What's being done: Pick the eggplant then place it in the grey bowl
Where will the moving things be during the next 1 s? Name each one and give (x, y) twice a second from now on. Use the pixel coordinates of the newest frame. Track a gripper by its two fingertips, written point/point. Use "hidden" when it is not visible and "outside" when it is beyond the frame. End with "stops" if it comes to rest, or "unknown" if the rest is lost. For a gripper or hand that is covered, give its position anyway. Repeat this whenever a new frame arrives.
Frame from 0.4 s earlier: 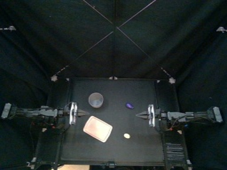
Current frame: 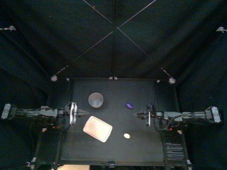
right gripper: (133, 115)/(133, 114) (132, 112)/(135, 106) (129, 109)/(133, 103)

